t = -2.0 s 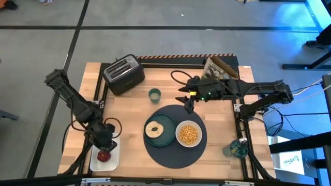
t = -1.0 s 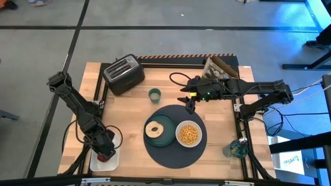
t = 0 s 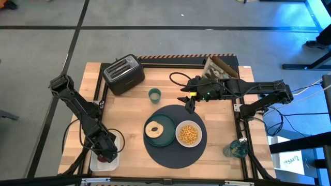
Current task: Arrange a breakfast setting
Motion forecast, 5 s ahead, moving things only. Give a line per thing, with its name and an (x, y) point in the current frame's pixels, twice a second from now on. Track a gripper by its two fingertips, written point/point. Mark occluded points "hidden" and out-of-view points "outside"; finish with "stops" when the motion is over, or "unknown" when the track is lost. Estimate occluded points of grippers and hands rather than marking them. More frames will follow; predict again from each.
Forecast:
red apple: (104, 156) (108, 154) (137, 130) (157, 119) (161, 118) (165, 116) (164, 116) (164, 116) (163, 118) (163, 121) (164, 122)
robot's left gripper: (101, 157)/(101, 157) (102, 156)/(103, 156) (129, 129)/(129, 129) (155, 121)/(155, 121) (162, 119)/(162, 119) (159, 115)/(159, 115) (158, 110)/(158, 111) (161, 99)/(160, 100) (163, 109)/(162, 109) (163, 117)/(162, 117) (162, 119)/(162, 119)
robot's right gripper: (178, 98)/(181, 91) (178, 99)/(181, 92) (181, 98)/(184, 92) (194, 99)/(199, 93) stops

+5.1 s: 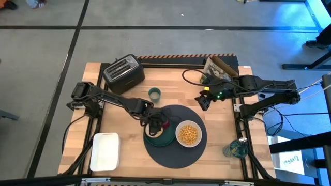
small green cup: (155, 95) (155, 95) hidden hidden (155, 95) (155, 95) (160, 95) (165, 96) (166, 101) (163, 110) (163, 111)
dark green plate: (160, 130) (160, 130) (160, 130) (160, 130) (160, 130) (160, 130) (160, 130) (160, 130) (160, 131) (159, 135) (159, 138)
bagel half: (154, 129) (154, 129) (154, 129) (154, 129) (154, 129) (154, 129) (154, 129) (154, 129) (154, 130) (153, 134) (153, 137)
robot's left gripper: (163, 120)/(162, 120) (164, 118)/(164, 118) (166, 117)/(162, 119) (161, 88)/(160, 95) (153, 73)/(157, 78) (156, 81)/(158, 85) (153, 88)/(154, 90) (157, 91)/(157, 91) (167, 95)/(167, 95) (163, 107)/(163, 107) (163, 104)/(163, 105)
robot's right gripper: (195, 99)/(200, 94) (195, 100)/(200, 95) (195, 99)/(200, 95) (187, 94)/(191, 89) (190, 98)/(192, 93) (201, 100)/(204, 97) (203, 103)/(205, 101) stops

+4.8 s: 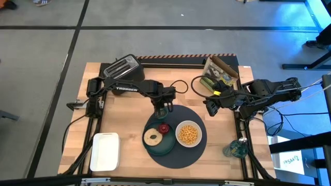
small green cup: (161, 112) (169, 108) (181, 102) (183, 107) (180, 110) stops
robot's left gripper: (161, 106)/(161, 106) (168, 102)/(168, 102) (179, 95)/(179, 95) (182, 100)/(182, 100) (179, 103)/(179, 103) (177, 102)/(178, 104) (164, 97)/(165, 103) (152, 112)/(153, 116) (154, 118)/(155, 121) (155, 119)/(156, 122) (159, 119)/(159, 119)
robot's right gripper: (203, 102)/(206, 100) (203, 102)/(206, 100) (203, 102)/(206, 100) (203, 102)/(206, 100) (203, 101)/(206, 99) (203, 101)/(206, 99) (205, 101)/(208, 99) (208, 98)/(211, 95) stops

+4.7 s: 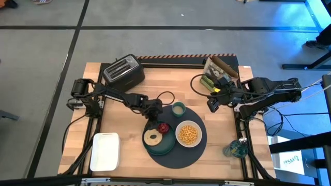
red apple: (163, 128) (164, 127) (164, 126) (165, 125) (167, 125) (168, 126) (170, 127) (173, 131) stops
dark green plate: (159, 138) (159, 137) (159, 135) (160, 134) (161, 135) (163, 136) (164, 136) (166, 138) stops
bagel half: (153, 137) (153, 135) (154, 133) (154, 132) (155, 132) (157, 133) (158, 133) (161, 134) stops
robot's left gripper: (157, 120)/(158, 121) (162, 115)/(162, 115) (145, 115)/(145, 115) (144, 130)/(144, 130) (151, 128)/(151, 128) (143, 125)/(143, 125) (148, 128)/(148, 128) (153, 126)/(153, 126) (146, 123)/(146, 123) (150, 119)/(150, 119) (150, 118)/(150, 118)
robot's right gripper: (207, 97)/(210, 95) (207, 97)/(210, 95) (207, 97)/(210, 95) (207, 96)/(210, 94) (207, 97)/(210, 94) (207, 97)/(210, 94) (207, 96)/(210, 94) (207, 97)/(210, 94) (209, 104)/(212, 101) (201, 125)/(205, 120) (200, 127)/(203, 123)

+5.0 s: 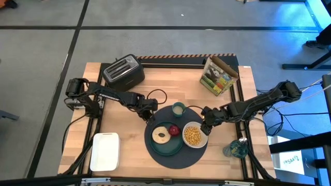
red apple: (174, 131) (174, 131) (174, 131) (174, 131) (174, 131) (174, 131) (177, 130) (182, 134) stops
bagel half: (161, 135) (161, 135) (161, 135) (161, 135) (161, 135) (161, 135) (165, 135) stops
white bowl of cereal: (195, 135) (197, 134) (199, 133) (200, 131) stops
robot's left gripper: (150, 118)/(150, 118) (150, 118)/(150, 118) (150, 118)/(150, 118) (149, 121)/(149, 121) (148, 122)/(148, 122) (146, 133)/(146, 133) (154, 133)/(154, 133) (148, 125)/(148, 125) (156, 102)/(156, 102) (157, 96)/(157, 97) (157, 97)/(157, 101)
robot's right gripper: (200, 127)/(203, 123) (201, 126)/(201, 126) (204, 125)/(204, 125) (207, 122)/(207, 122) (206, 123)/(208, 121) (204, 117)/(208, 114) (205, 114)/(208, 111) (204, 109)/(207, 106) (202, 113)/(204, 108) (233, 134)/(234, 129) (243, 138)/(245, 132)

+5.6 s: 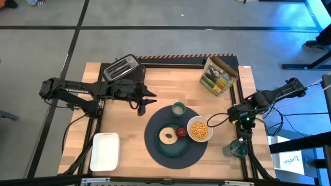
spoon with wooden handle: (237, 146) (236, 146) (237, 145) (242, 144) (243, 138) (211, 132) (182, 114) (167, 113) (167, 110) (167, 107) (161, 94)
robot's left gripper: (157, 96)/(157, 100) (156, 93)/(157, 97) (156, 93)/(157, 97) (157, 94)/(158, 98) (162, 96)/(162, 101) (167, 104)/(166, 108) (169, 114)/(167, 116) (170, 111)/(168, 114) (169, 111)/(166, 115) (168, 111)/(167, 111) (162, 99)/(162, 100)
robot's right gripper: (244, 141)/(245, 135) (244, 140)/(244, 136) (245, 140)/(245, 140) (250, 141)/(250, 141) (256, 135)/(256, 135) (233, 131)/(233, 131) (198, 115)/(198, 115) (186, 110)/(186, 110) (186, 108)/(186, 108) (185, 107)/(185, 107) (185, 98)/(187, 91)

